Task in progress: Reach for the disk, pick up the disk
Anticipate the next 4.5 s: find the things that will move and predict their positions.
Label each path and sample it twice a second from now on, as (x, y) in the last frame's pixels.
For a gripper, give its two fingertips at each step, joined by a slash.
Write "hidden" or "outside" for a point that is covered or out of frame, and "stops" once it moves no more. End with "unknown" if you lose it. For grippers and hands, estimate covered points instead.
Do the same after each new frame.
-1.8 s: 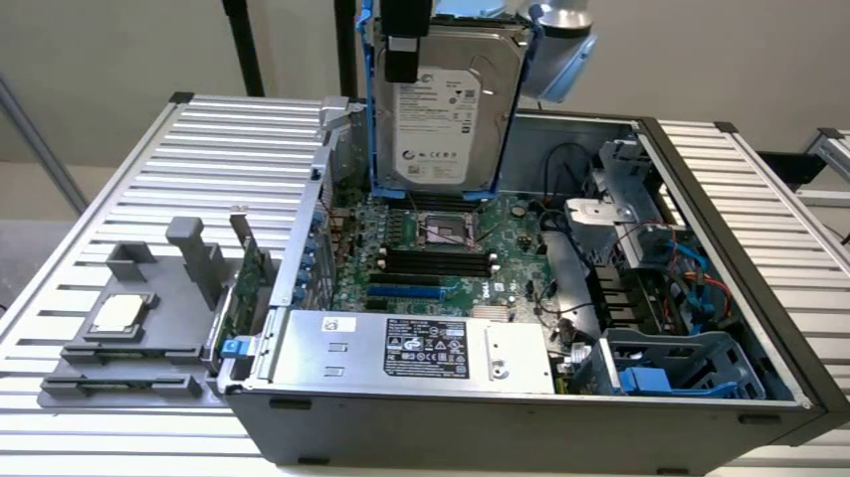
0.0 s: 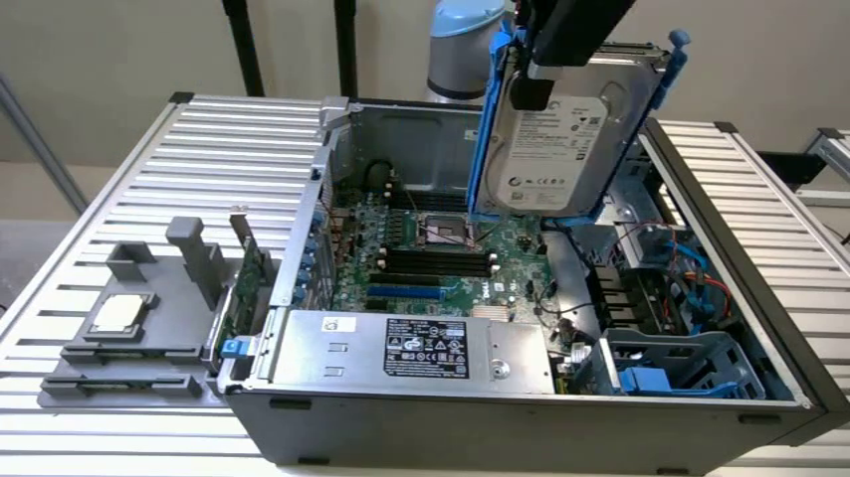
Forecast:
hard drive in blue caddy: (570, 131) (603, 139) (637, 147) (671, 156) (703, 166) (731, 178) (756, 192) (770, 213) (776, 222) (777, 224)
black gripper: (527, 109)/(527, 95) (564, 119)/(562, 105) (600, 129)/(597, 114) (636, 140)/(632, 125) (672, 154)/(667, 137) (708, 167)/(702, 150) (742, 182)/(736, 163) (774, 200)/(766, 180) (787, 209)/(779, 188) (789, 211)/(781, 189)

